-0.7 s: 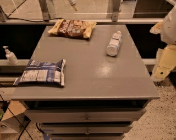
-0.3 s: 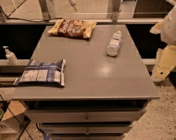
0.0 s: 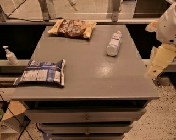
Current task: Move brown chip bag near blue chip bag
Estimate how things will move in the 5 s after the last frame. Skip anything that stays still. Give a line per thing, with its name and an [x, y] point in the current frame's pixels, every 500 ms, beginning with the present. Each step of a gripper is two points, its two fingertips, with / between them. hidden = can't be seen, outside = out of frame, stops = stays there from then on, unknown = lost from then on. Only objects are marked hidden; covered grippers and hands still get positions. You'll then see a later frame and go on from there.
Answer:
robot gripper: [147, 77]/[146, 28] [132, 65]/[136, 19] [125, 60]/[131, 15] [117, 54]/[126, 12] [102, 42]/[114, 5] [95, 37]/[110, 8] [92, 36]/[107, 12] [88, 37]/[104, 15] [84, 39]/[100, 19] [81, 40]/[96, 23] [79, 40]/[93, 24]

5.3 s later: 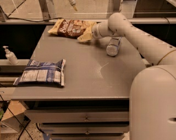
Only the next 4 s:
brown chip bag: [73, 29] [72, 28] [71, 27] [71, 27] [68, 31] [64, 37] [63, 43] [63, 46] [62, 46]
robot gripper: [78, 40]/[91, 24] [81, 35]/[85, 27] [82, 30]/[83, 26] [81, 27]/[82, 24] [76, 31]/[77, 27] [73, 37]/[74, 33] [74, 44]/[74, 39] [73, 49]/[75, 42] [70, 54]/[78, 38]

